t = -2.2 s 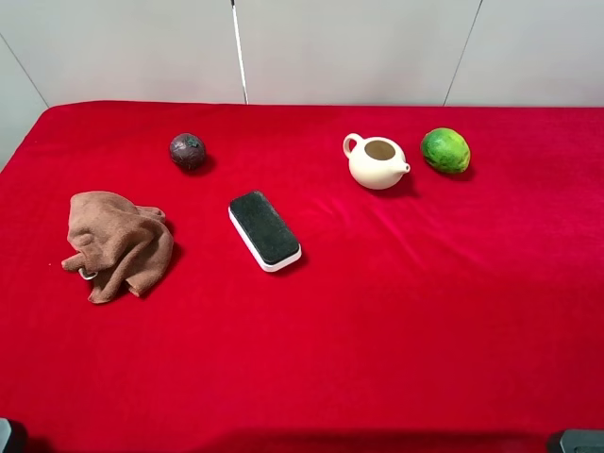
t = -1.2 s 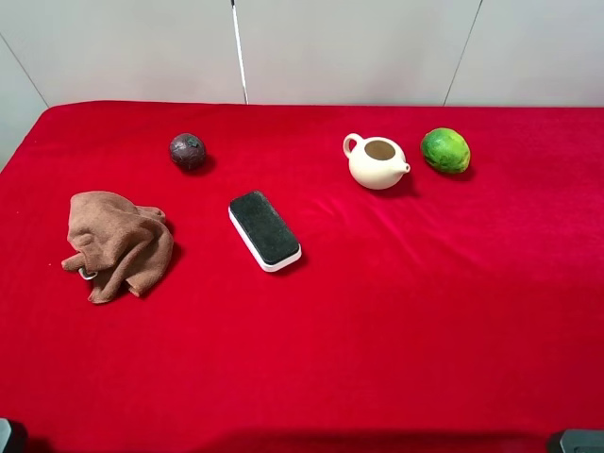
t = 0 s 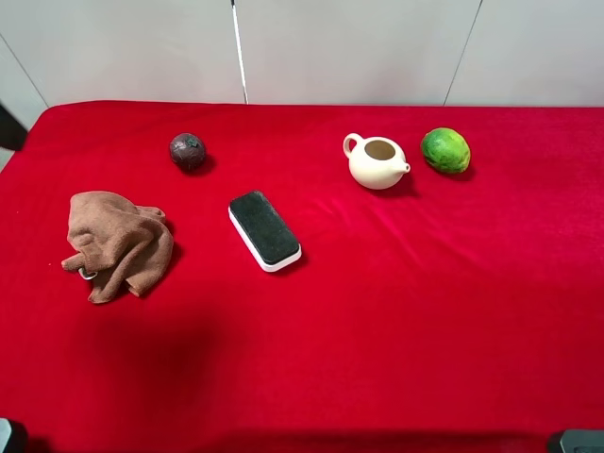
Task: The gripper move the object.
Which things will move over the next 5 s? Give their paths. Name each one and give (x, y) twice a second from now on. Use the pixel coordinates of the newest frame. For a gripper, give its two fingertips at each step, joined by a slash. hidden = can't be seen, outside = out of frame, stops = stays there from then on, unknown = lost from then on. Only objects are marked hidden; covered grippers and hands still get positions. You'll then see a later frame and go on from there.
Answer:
dark purple round fruit: (188, 151) (188, 151) (188, 151) (188, 151) (188, 151) (188, 151) (188, 151) (191, 153) (190, 149) (188, 123) (201, 103)
black robot gripper: (0, 143)/(21, 144) (14, 116)/(94, 119) (83, 109)/(155, 114) (111, 123)/(176, 131) (140, 138)/(198, 148) (164, 151)/(216, 163) (171, 155)/(216, 169) (176, 156)/(212, 168) (175, 151)/(210, 163) (173, 128)/(208, 139) (185, 108)/(223, 120)

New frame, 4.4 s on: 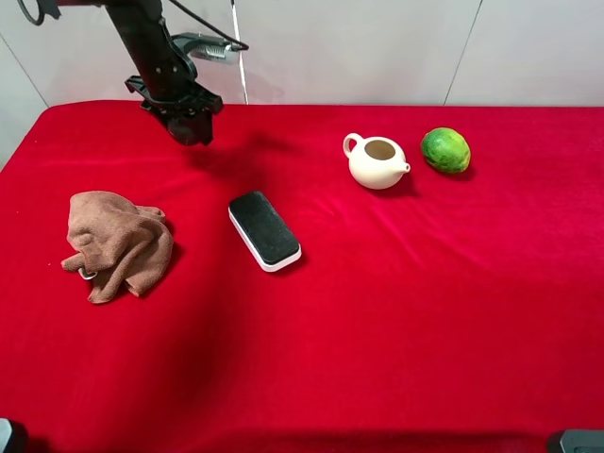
dark purple round fruit: (187, 126) (197, 105) (241, 92) (293, 89) (341, 107) (387, 126) (410, 149) (406, 179) (398, 201) (397, 213) (397, 218)
black robot gripper: (172, 130)/(207, 142) (181, 110)/(218, 122) (225, 97)/(262, 110) (277, 96)/(315, 110) (324, 113)/(365, 128) (370, 131)/(410, 149) (392, 153)/(433, 172) (389, 183)/(427, 203) (382, 204)/(416, 224) (381, 214)/(415, 233) (381, 217)/(417, 237)

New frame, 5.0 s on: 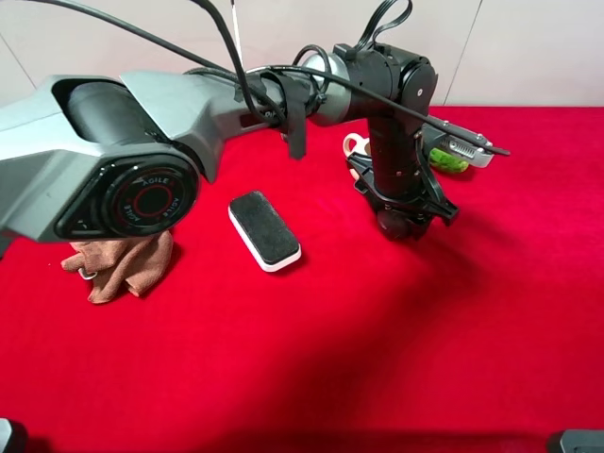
black robot gripper: (381, 217)/(416, 237) (373, 213)/(423, 240) (377, 198)/(428, 231) (373, 182)/(429, 215) (370, 151)/(430, 186) (363, 102)/(429, 139) (353, 42)/(426, 82) (284, 6)/(365, 48) (179, 6)/(263, 50) (43, 61)/(156, 104) outside

